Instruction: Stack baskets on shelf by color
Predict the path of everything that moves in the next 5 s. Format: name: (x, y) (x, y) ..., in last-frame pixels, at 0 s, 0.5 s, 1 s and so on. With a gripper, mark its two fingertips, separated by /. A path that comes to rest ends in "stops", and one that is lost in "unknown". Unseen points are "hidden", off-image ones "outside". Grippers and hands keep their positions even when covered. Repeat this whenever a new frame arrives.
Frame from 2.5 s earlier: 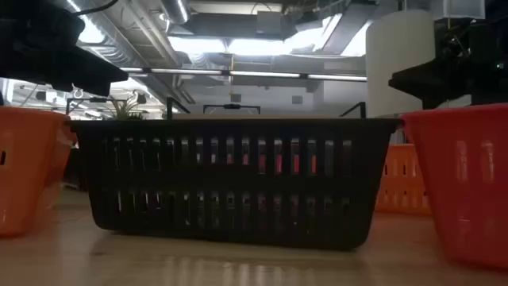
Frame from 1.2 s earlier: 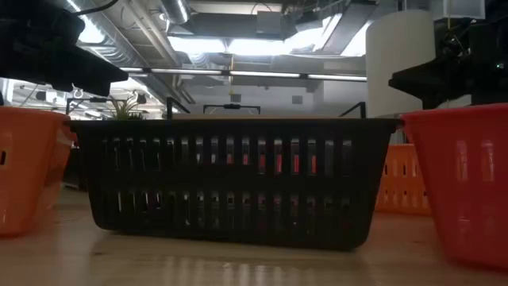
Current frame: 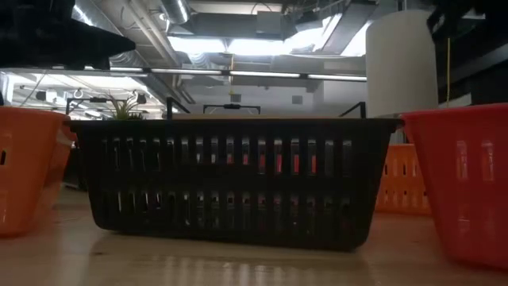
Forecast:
robot's right gripper: outside/(417, 3) (478, 89)/(469, 97) (462, 116)/(450, 120) (482, 138)/(464, 140) (489, 162)/(470, 161) outside/(493, 158) (477, 161)/(460, 159) (479, 146)/(462, 145) (487, 161)/(471, 158) (485, 181)/(471, 177) (431, 103)/(430, 103)

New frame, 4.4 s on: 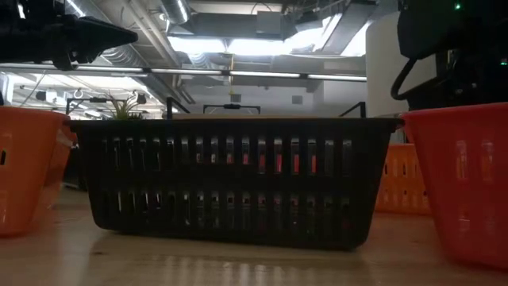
black slotted plastic basket: hidden hidden (312, 26) (318, 70) (322, 99) (323, 103) stops
robot's right gripper: (486, 181)/(470, 177) (460, 129)/(459, 129) (311, 25)/(311, 25) (316, 69)/(316, 69) (323, 93)/(323, 93) (319, 89)/(319, 89) (313, 89)/(314, 87) (307, 99)/(308, 98) (299, 78)/(300, 77) (337, 10)/(335, 20) (430, 58)/(421, 65)

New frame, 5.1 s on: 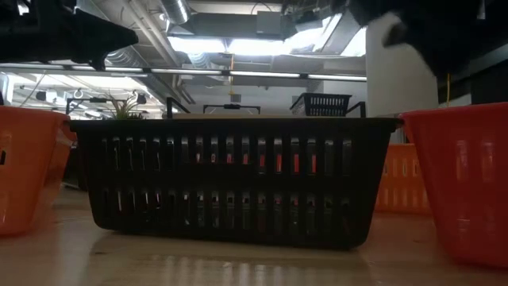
orange slotted plastic basket: (429, 180) (429, 180) (429, 180) (429, 179) (436, 177) (405, 140) (301, 51) (257, 60) (261, 91) (267, 100) (266, 102)
robot's right gripper: (465, 74)/(452, 81) (398, 91)/(388, 104) (371, 103)/(367, 114) (384, 136)/(381, 142) (411, 182)/(406, 182) (435, 139)/(435, 139) (280, 7)/(280, 7) (247, 69)/(247, 69) (259, 90)/(259, 90) (259, 92)/(260, 92) (250, 79)/(252, 80)

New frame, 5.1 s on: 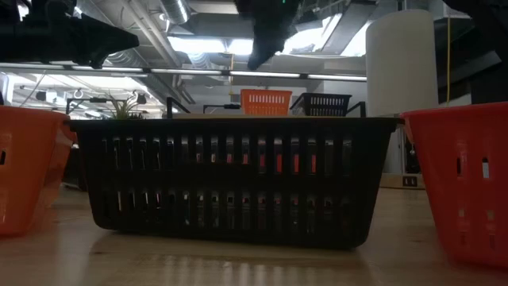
red slotted plastic basket: (264, 176) (264, 176) (264, 176) (264, 176) (264, 176) (264, 176) (264, 176) (264, 176) (264, 176) (271, 175) (278, 175)
black slotted plastic basket: (233, 182) (233, 182) (233, 182) (233, 182) (225, 181) (217, 180) stops
red slotted plastic basket: (464, 183) (464, 183) (464, 183) (464, 183) (452, 182) (439, 181) stops
robot's left gripper: (135, 38)/(134, 37) (135, 39)/(134, 37) (135, 39)/(134, 37) (135, 39)/(134, 37) (135, 39)/(134, 37) (135, 39)/(134, 37) (136, 45)/(134, 42) (102, 135)/(102, 134) (126, 158)/(127, 160) (166, 147)/(165, 147) (138, 132)/(136, 132)
robot's right gripper: (249, 66)/(251, 69) (368, 4)/(360, 25) outside outside (467, 212)/(470, 207) (362, 156)/(367, 153) (365, 105)/(367, 105) (383, 105)/(385, 105) (381, 105)/(383, 104) stops

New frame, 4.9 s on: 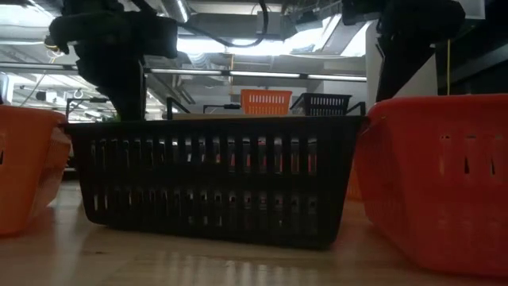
red slotted plastic basket: (278, 175) (278, 175) (278, 175) (261, 131) (232, 59) (210, 5) (204, 70) (212, 92) (214, 93) (214, 93) (210, 100)
robot's left gripper: (146, 131)/(144, 130) (122, 130)/(119, 130) (114, 57)/(112, 56) (113, 68)/(112, 69) (117, 87)/(113, 87) (121, 72)/(116, 72) (123, 53)/(116, 52) (128, 57)/(120, 56) stops
robot's right gripper: (381, 105)/(380, 103) (349, 100)/(340, 101) (322, 143)/(312, 144) (318, 177)/(314, 175) (251, 50)/(251, 50) outside (206, 66)/(206, 66) (213, 93)/(213, 93) (214, 94)/(215, 94) (213, 93)/(214, 93) (214, 90)/(219, 90)

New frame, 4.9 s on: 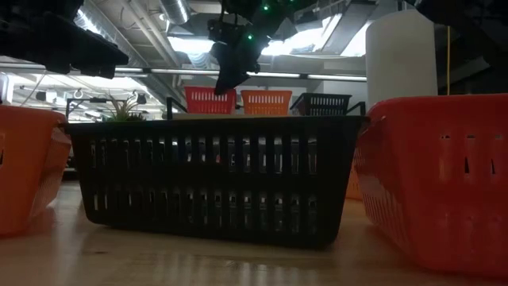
orange slotted plastic basket: (387, 175) (387, 175) (387, 175) (387, 173) (386, 171) (370, 149) (292, 50) (265, 36) (269, 67) (270, 82) (268, 92)
robot's right gripper: (216, 95)/(220, 94) (214, 53)/(218, 56) (331, 23)/(324, 36) (403, 119)/(390, 125) (439, 185)/(425, 185) (387, 138)/(387, 138) outside (265, 49)/(265, 49) (259, 67)/(259, 67) (267, 80)/(267, 80) (267, 80)/(269, 81)

